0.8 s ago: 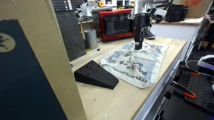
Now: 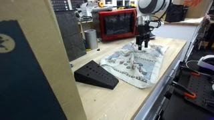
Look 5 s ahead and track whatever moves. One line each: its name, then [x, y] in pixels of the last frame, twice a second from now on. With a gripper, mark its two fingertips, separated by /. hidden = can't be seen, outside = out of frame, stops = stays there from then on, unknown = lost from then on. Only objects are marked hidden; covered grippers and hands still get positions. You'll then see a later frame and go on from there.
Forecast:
patterned cloth towel: [136, 62] [136, 62] [136, 62] [136, 62] [136, 62] [136, 60] [135, 59] stops
gripper: [146, 47]/[140, 50] [147, 44]/[142, 45] [138, 45]/[137, 45] [131, 42]/[131, 42] [132, 43]/[132, 43] [132, 43]/[132, 43] [130, 42]/[130, 42] [126, 36]/[121, 37] [123, 35]/[115, 35] [119, 46]/[110, 45] [117, 52]/[108, 52]

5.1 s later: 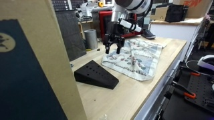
gripper: [118, 54]/[108, 54] [116, 59]/[106, 59] [112, 59]/[102, 59] [110, 61]/[99, 60] [108, 61]/[96, 60] [104, 61]/[92, 60] [98, 59]/[84, 57] [92, 47]/[79, 44] [109, 35]/[98, 33] [129, 24]/[124, 23] [135, 16]/[133, 15]

